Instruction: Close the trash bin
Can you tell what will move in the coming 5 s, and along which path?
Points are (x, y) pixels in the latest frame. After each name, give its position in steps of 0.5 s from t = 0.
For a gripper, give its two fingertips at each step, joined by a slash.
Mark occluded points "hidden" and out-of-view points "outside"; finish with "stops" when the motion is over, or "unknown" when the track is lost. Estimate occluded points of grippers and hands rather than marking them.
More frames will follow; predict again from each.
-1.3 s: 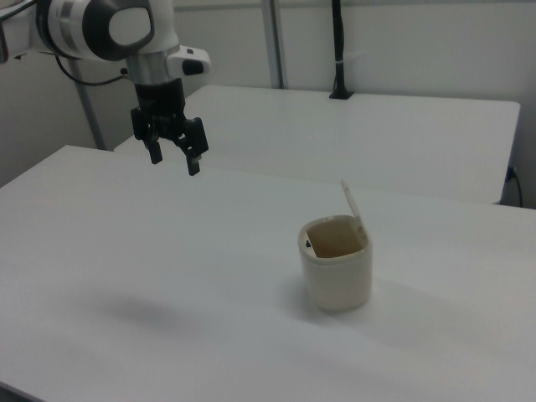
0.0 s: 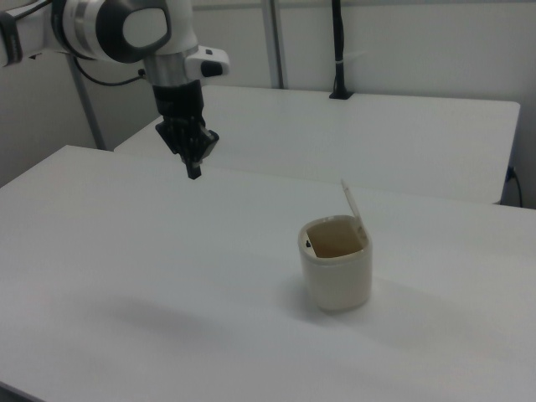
cream trash bin lid: (353, 206) (353, 206) (353, 206) (353, 206) (353, 206) (349, 212) (339, 228) (334, 235) stops
gripper: (197, 177)/(197, 177) (253, 192)/(253, 192) (299, 209)/(299, 209) (325, 168)/(325, 168) (367, 163)/(366, 163) (364, 191)/(364, 190) (341, 222)/(341, 222) (330, 236)/(330, 236) (329, 233)/(328, 232) (286, 201)/(266, 188) (200, 179)/(170, 171)

